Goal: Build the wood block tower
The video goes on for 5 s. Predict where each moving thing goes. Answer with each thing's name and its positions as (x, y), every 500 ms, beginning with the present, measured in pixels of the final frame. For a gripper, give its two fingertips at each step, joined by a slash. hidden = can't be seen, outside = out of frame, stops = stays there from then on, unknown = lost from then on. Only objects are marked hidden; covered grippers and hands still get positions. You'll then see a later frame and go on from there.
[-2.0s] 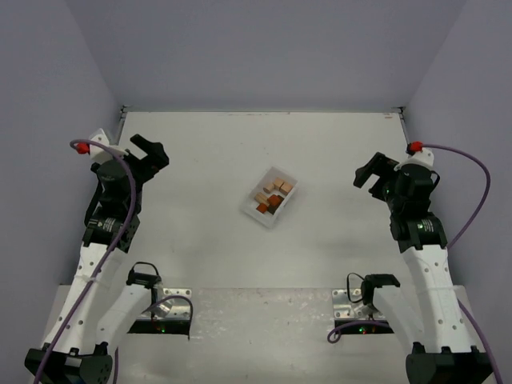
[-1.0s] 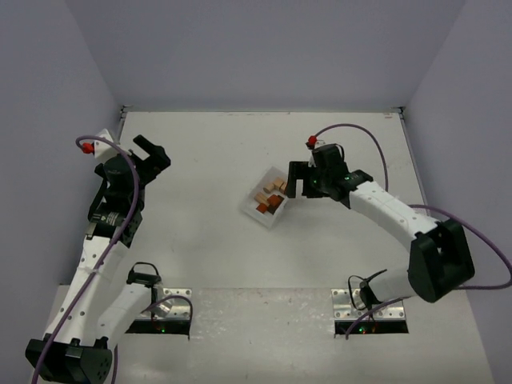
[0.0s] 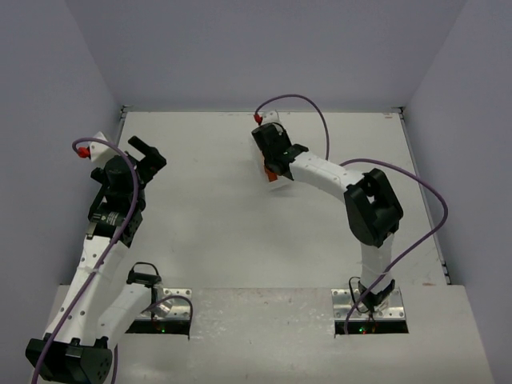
white plastic bin: (270, 162) (272, 156) (270, 156) (268, 159) (285, 147) (333, 124) (316, 122) (307, 110) (300, 127) stops
red-brown wooden cylinder: (268, 170) hidden hidden hidden (285, 229) (292, 249) (304, 279) (306, 276) (306, 273) (306, 278) (306, 282)
light wooden cube: hidden hidden hidden (266, 170) hidden (268, 158) stops
red-orange wedge block: (272, 176) (279, 167) (281, 166) hidden hidden (257, 182) stops
robot's left gripper: (129, 167)/(154, 149) (128, 170)/(153, 151) (127, 171)/(153, 152) (128, 171)/(153, 152) (131, 170)/(156, 152) (138, 169)/(164, 152) (141, 167)/(167, 151) (147, 165)/(173, 151) (148, 165)/(174, 151) (150, 165)/(176, 151) (163, 177)/(187, 163)
robot's right gripper: (286, 150)/(287, 150) (273, 138)/(273, 138) (265, 149)/(265, 149) (264, 151)/(264, 150) (273, 147)/(273, 146) (342, 119)/(343, 119) (309, 105)/(309, 104) (318, 106)/(319, 106) (314, 129)/(315, 130) (308, 124)/(328, 133) (300, 200)/(327, 201)

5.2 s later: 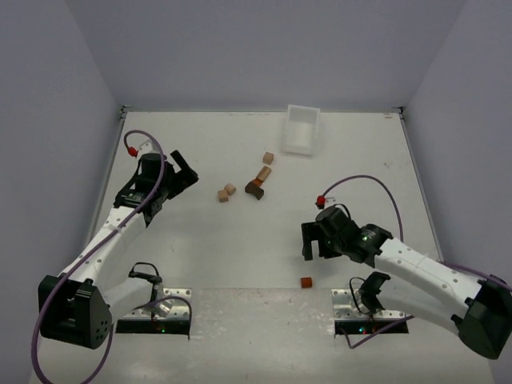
red-brown wooden cylinder: (306, 282) (309, 282) hidden (304, 260) hidden hidden (278, 199) (268, 196) (261, 193) hidden hidden
robot's left gripper: (173, 188)/(197, 175) (179, 192)/(204, 181) (179, 193)/(203, 181) (181, 193)/(206, 182) (182, 193)/(206, 182) (182, 193)/(206, 182) (182, 193)/(206, 182) (195, 195)/(220, 188) (239, 193)/(262, 201) (253, 190)/(270, 194) (255, 189)/(271, 193)
robot's right gripper: (302, 252)/(329, 249) (306, 284)/(323, 279) (294, 259)/(294, 259) (282, 243)/(303, 238) (296, 266)/(319, 261) (295, 259)/(302, 257) (275, 202)/(282, 201) (263, 193)/(269, 193) (256, 192)/(260, 194) stops

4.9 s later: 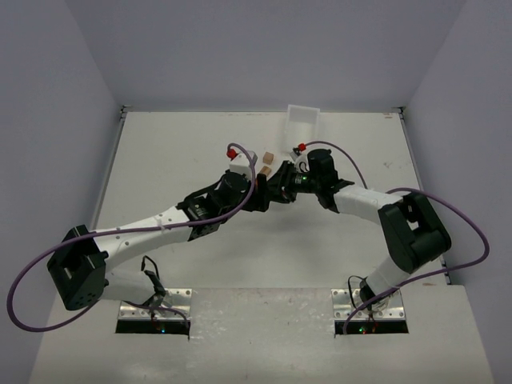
robot's left gripper: (255, 190)/(271, 194) (257, 189)/(270, 192) (261, 191)/(267, 192) (254, 185)/(260, 186) (250, 176)/(256, 176) (256, 174)/(262, 174) (253, 180)/(259, 181) stops
robot's right gripper: (257, 192)/(260, 196) (258, 189)/(261, 194) (258, 189)/(261, 194) (281, 162)/(289, 177) (315, 189)/(335, 200) (321, 206)/(344, 215) (324, 208)/(347, 218) (326, 210)/(350, 220) stops

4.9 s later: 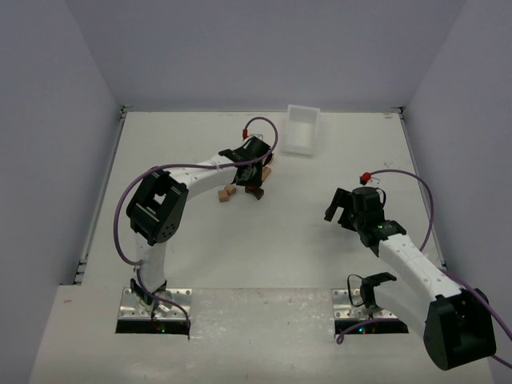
light wooden cylinder: (230, 189) (230, 189) (230, 189) (230, 189) (230, 189) (230, 189) (231, 189) (232, 191) (228, 191) hidden (270, 218)
robot's left gripper: (250, 182)/(255, 183) (247, 183)/(256, 184) (241, 181)/(265, 183) (218, 168)/(245, 164) (215, 185)/(238, 178) (222, 183)/(239, 177) (226, 188)/(241, 183) (230, 187)/(235, 186) (224, 184)/(230, 182) (264, 198)/(268, 201) (276, 218)/(277, 225)
robot's right gripper: (327, 211)/(350, 221) (326, 212)/(350, 222) (326, 212)/(350, 222) (326, 212)/(350, 222) (327, 214)/(351, 223) (327, 215)/(351, 225) (327, 216)/(351, 225) (327, 216)/(351, 226) (322, 211)/(346, 219) (290, 220)/(304, 210) (290, 207)/(302, 201)

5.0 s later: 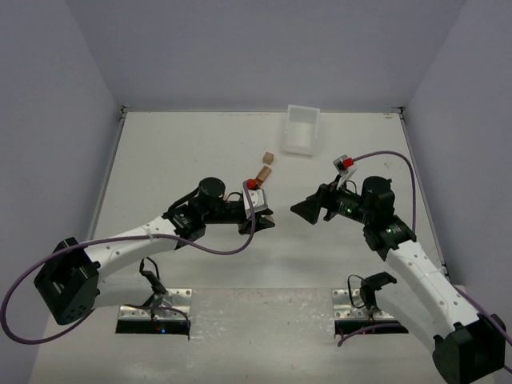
light wooden cylinder: (270, 218) (276, 219) (279, 218) hidden hidden hidden hidden (294, 206) (290, 210) (268, 192) (258, 189)
robot's left gripper: (275, 216)/(276, 223) (283, 214)/(283, 222) (285, 214)/(285, 221) (286, 213)/(286, 220) (286, 212)/(287, 219) (286, 209)/(287, 216) (284, 188)/(292, 218) (275, 179)/(290, 207) (219, 159)/(247, 162) (192, 178)/(219, 171) (182, 180)/(209, 172)
robot's right gripper: (291, 207)/(304, 201) (281, 218)/(291, 216) (277, 213)/(286, 213) (276, 215)/(282, 216) (275, 215)/(279, 216) (277, 212)/(280, 213) (280, 208)/(284, 208) (291, 204)/(295, 204) (295, 207)/(300, 206) (270, 196)/(274, 192) (257, 188)/(260, 184)

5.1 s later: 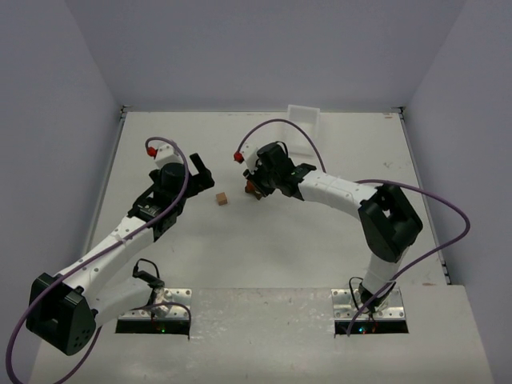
robot's left gripper: (182, 180)/(209, 172) (180, 180)/(207, 171) (180, 180)/(207, 171) (181, 180)/(207, 171) (181, 180)/(207, 171) (182, 180)/(209, 172) (185, 182)/(212, 175) (189, 178)/(216, 172) (194, 176)/(220, 172) stops
robot's right gripper: (255, 188)/(259, 184) (255, 190)/(259, 186) (256, 189)/(260, 186) (255, 188)/(258, 184) (255, 188)/(258, 184) (252, 190)/(260, 182) (250, 186)/(264, 172) (267, 146)/(294, 149) (262, 162)/(286, 171) (257, 168)/(277, 175) (267, 174)/(274, 177)

